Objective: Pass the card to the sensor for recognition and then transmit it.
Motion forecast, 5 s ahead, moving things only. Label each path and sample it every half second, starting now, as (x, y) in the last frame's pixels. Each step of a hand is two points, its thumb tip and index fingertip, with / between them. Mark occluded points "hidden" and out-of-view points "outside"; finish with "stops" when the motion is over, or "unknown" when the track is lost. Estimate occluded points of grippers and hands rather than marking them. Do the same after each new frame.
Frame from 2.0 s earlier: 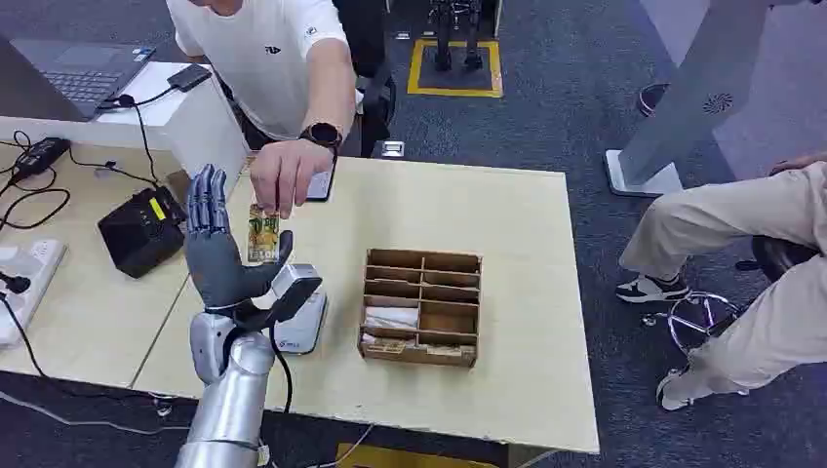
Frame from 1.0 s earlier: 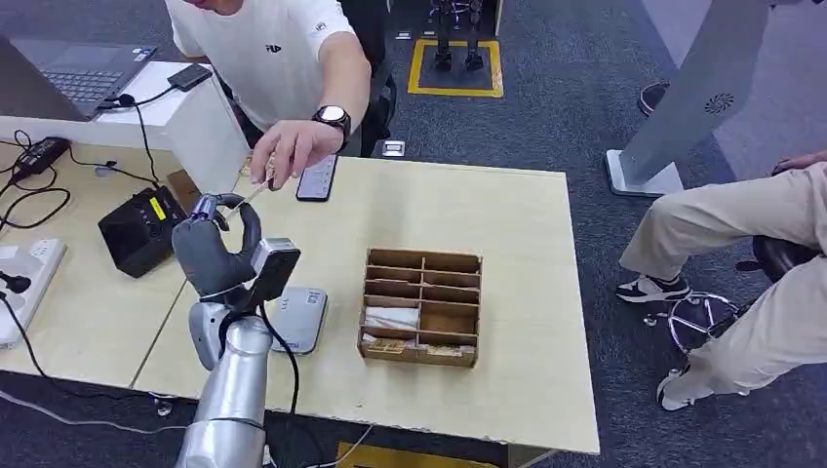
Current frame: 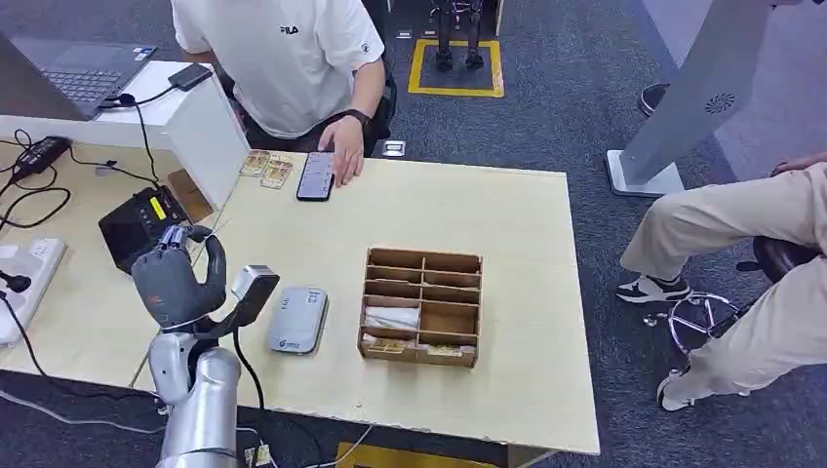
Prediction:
yellow printed card: (202, 235) (204, 276) (235, 314) (250, 326) (259, 330) (262, 330) (264, 328) (266, 317) (267, 307) (271, 286) (280, 225)
robot hand: (211, 238)/(207, 231) (206, 280)/(204, 272) (234, 317)/(232, 309) (247, 328)/(245, 320) (254, 333)/(253, 324) (257, 335)/(256, 326) (259, 335)/(258, 326) (263, 325)/(258, 316) (266, 315)/(257, 307) (270, 294)/(258, 287) (275, 234)/(265, 228)
human hand on the left: (319, 149)/(337, 185) (327, 155)/(335, 187) (322, 174)/(332, 203) (305, 216)/(313, 243) (286, 262)/(290, 288) (295, 241)/(300, 268) (308, 207)/(316, 234) (311, 190)/(319, 217) (313, 172)/(323, 199) (315, 156)/(324, 181) (312, 146)/(317, 164)
human hand on the right: (783, 163)/(773, 175) (780, 163)/(770, 175) (777, 163)/(767, 175) (778, 163)/(768, 175) (780, 163)/(770, 175) (782, 163)/(771, 175) (784, 163)/(773, 174) (786, 164)/(775, 174) (789, 165)/(777, 174) (791, 162)/(777, 170) (791, 143)/(766, 156)

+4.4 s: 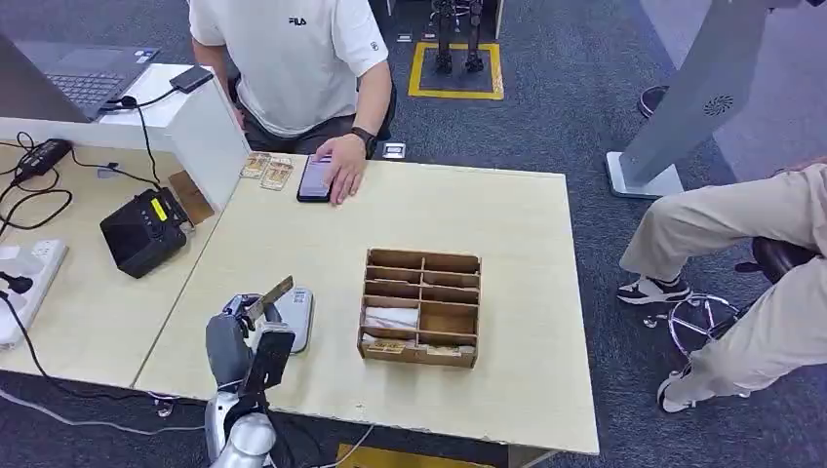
yellow printed card: (269, 299) (278, 237) (287, 175) (286, 142) (271, 151) (256, 160) stops
robot hand: (269, 306)/(257, 299) (274, 246)/(264, 239) (280, 186)/(270, 180) (288, 172)/(270, 159) (299, 228)/(260, 196) (310, 283)/(251, 233) (337, 317)/(307, 259) (365, 351)/(363, 284) (386, 377)/(409, 306) (387, 375)/(414, 309) (387, 373)/(419, 313)
human hand on the left: (315, 158)/(326, 185) (312, 148)/(319, 167) (309, 138)/(312, 150) (309, 134)/(312, 143) (314, 140)/(322, 152) (319, 146)/(332, 160) (320, 156)/(330, 174) (321, 165)/(327, 187) (322, 173)/(325, 198) stops
human hand on the right: (791, 165)/(779, 173) (791, 147)/(768, 159) (792, 128)/(757, 144) (790, 124)/(754, 142) (785, 144)/(761, 159) (779, 164)/(769, 176) stops

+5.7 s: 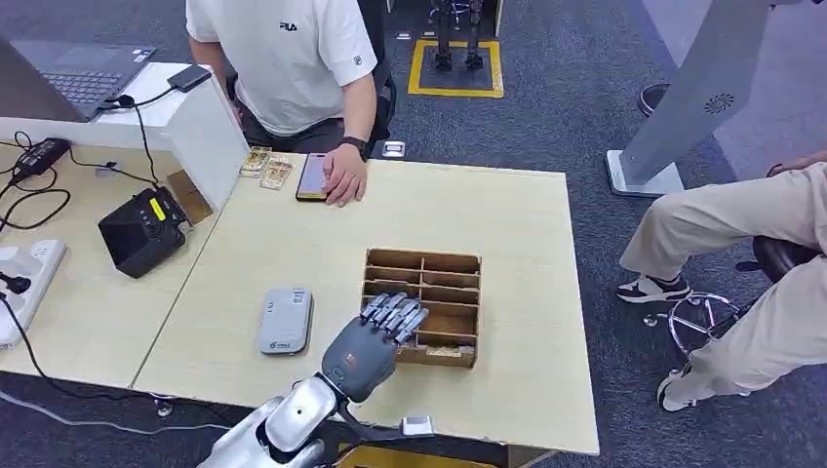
wooden compartment organizer: (420, 308) (420, 308) (417, 312) (417, 312) (417, 312) (417, 312) (417, 312) (416, 313) (413, 316) (411, 319) (410, 323)
robot hand: (389, 362)/(428, 312) (393, 353)/(410, 343) (392, 358)/(407, 352) (388, 357)/(403, 325) (384, 356)/(398, 299) (384, 374)/(411, 328) (380, 372)/(404, 328) (376, 364)/(394, 328) (369, 360)/(382, 337) (362, 356)/(371, 346) (362, 351)/(370, 342)

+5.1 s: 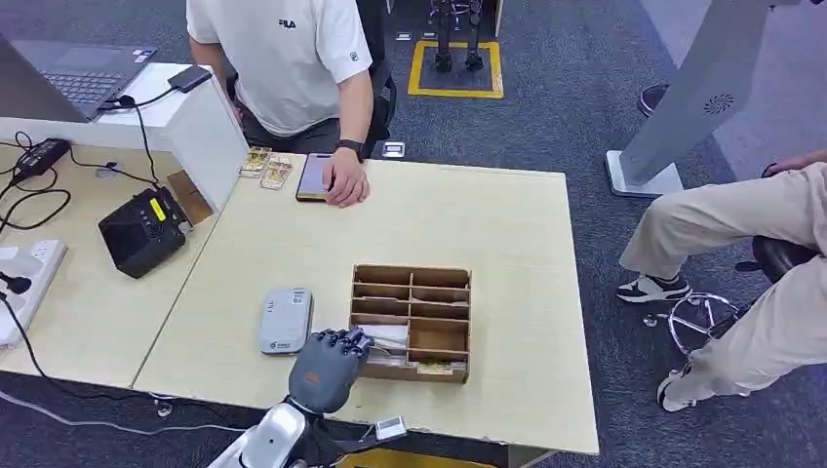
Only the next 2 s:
yellow printed card: (370, 346) (384, 346) (372, 275) (368, 194) (358, 160)
white rounded object: hidden hidden (824, 93) (775, 70) (752, 81)
robot hand: (362, 350)/(370, 341) (373, 350)/(382, 340) (359, 277)/(358, 266) (355, 195)/(355, 185) (350, 163)/(346, 150)
human hand on the left: (326, 186)/(327, 200) (327, 186)/(327, 199) (328, 184)/(329, 199) (331, 167)/(360, 181) (350, 158)/(366, 175)
human hand on the right: (771, 164)/(762, 176) (771, 165)/(761, 176) (825, 93)/(817, 114) (783, 66)/(751, 74) (762, 78)/(726, 85)

